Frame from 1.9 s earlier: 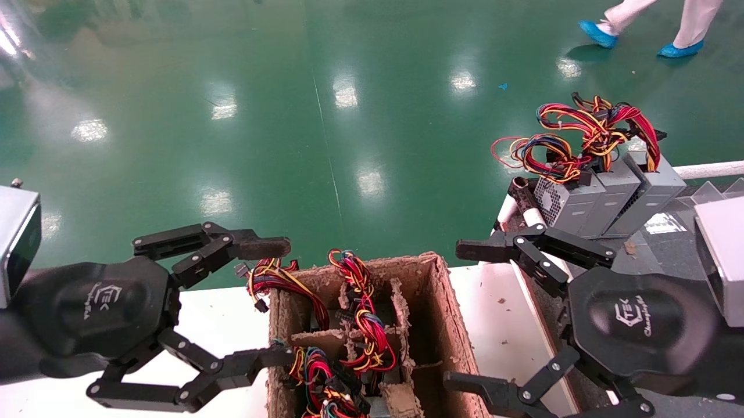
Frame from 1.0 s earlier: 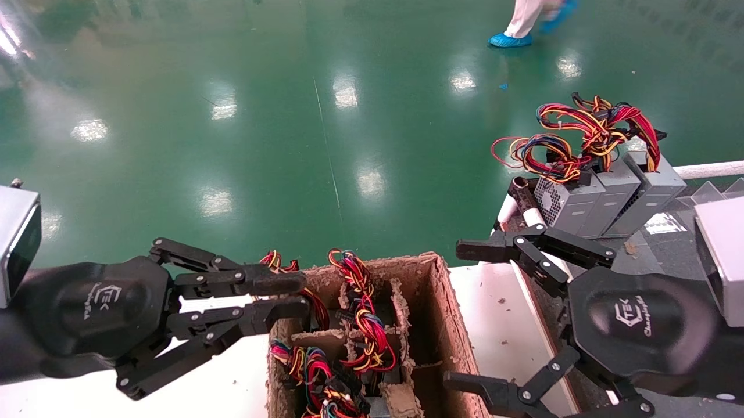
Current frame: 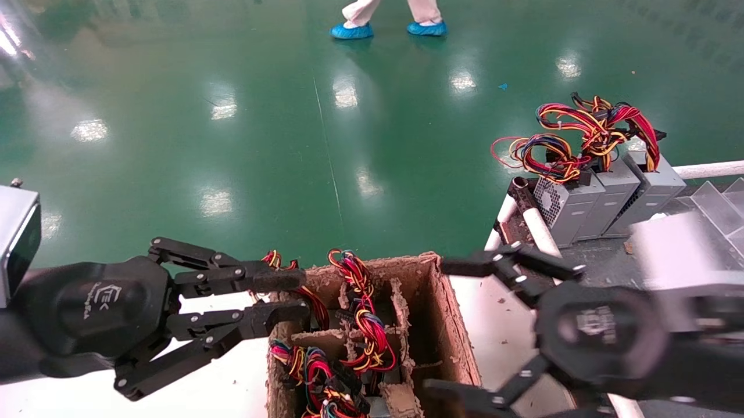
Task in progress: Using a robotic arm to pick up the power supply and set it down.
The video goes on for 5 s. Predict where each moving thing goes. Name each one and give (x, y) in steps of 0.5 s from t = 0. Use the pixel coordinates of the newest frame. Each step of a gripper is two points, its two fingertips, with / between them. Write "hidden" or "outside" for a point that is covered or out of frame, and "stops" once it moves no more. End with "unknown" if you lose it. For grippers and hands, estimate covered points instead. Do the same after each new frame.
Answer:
grey power supply with coloured cables: hidden hidden hidden hidden hidden hidden hidden hidden hidden (319, 413) (345, 408)
robot's left gripper: (308, 303)/(307, 286) (305, 324)/(301, 267) (294, 353)/(289, 247) (286, 365)/(282, 240) stops
robot's right gripper: (443, 395)/(448, 302) outside/(409, 365) outside outside outside outside outside outside outside outside (353, 394)/(356, 374)

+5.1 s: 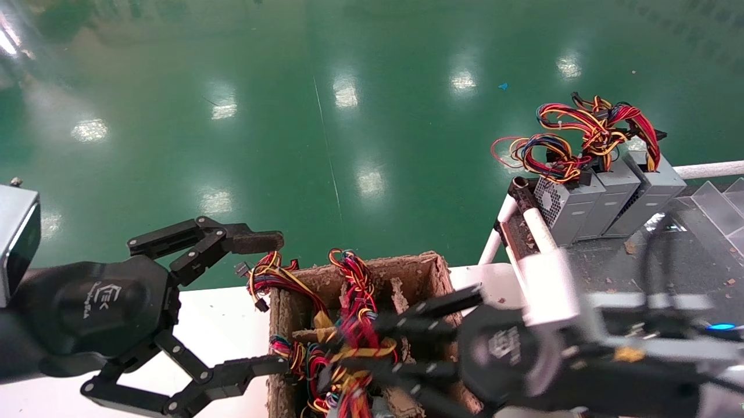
grey power supply with coloured cables: (351, 406) (416, 336) (483, 263) (537, 241) (599, 216) (653, 212) (660, 242) (639, 247) (615, 240) (600, 229) (586, 223)
robot's right gripper: (367, 373)/(370, 355) (452, 276)/(456, 258) (535, 200)/(540, 185) (601, 166)/(609, 151) (673, 138)/(683, 123) (724, 137)/(736, 124) (725, 172)/(736, 159) (693, 191)/(702, 179) (639, 176)/(646, 165) (609, 162)/(616, 151) (592, 154)/(599, 143)

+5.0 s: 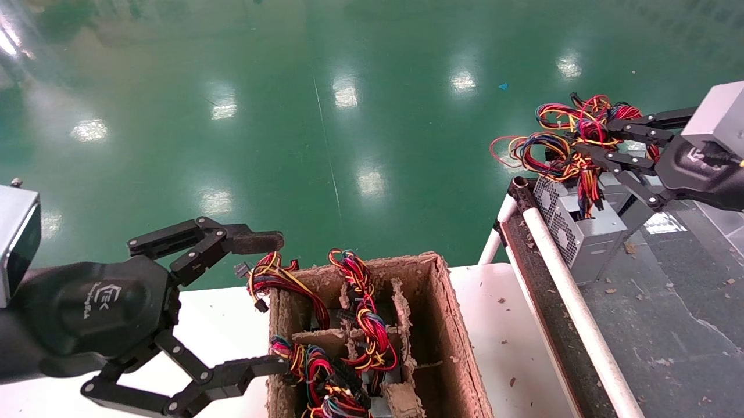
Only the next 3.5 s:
robot's right gripper: (592, 154)/(599, 143) (592, 154)/(599, 143) (592, 161)/(602, 146) (589, 161)/(611, 129) (560, 188)/(590, 137) (522, 235)/(547, 175) (492, 287)/(509, 216) (474, 349)/(482, 260)

